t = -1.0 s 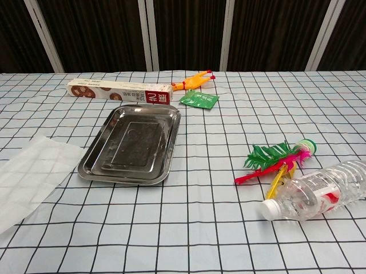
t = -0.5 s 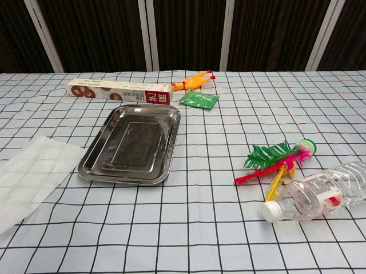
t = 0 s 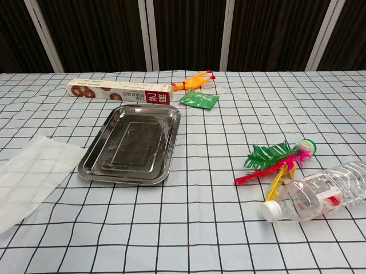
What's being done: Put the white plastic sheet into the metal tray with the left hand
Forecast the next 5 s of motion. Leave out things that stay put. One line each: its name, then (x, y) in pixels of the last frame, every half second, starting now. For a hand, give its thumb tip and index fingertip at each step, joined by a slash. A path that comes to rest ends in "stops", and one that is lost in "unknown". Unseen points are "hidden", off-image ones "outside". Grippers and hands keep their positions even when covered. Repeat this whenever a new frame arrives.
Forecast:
white plastic sheet: (30, 180) (30, 180) (30, 180) (30, 179) (35, 174) (38, 156) (52, 125) (92, 74) (114, 101) (121, 124) (130, 137)
left robot hand: outside outside outside (0, 203)/(11, 178) (0, 197)/(8, 182) (0, 172)/(1, 168) (20, 120)/(19, 112) (70, 46)/(68, 28) (97, 82)/(100, 72) (99, 127)/(103, 119) (87, 154)/(106, 107)

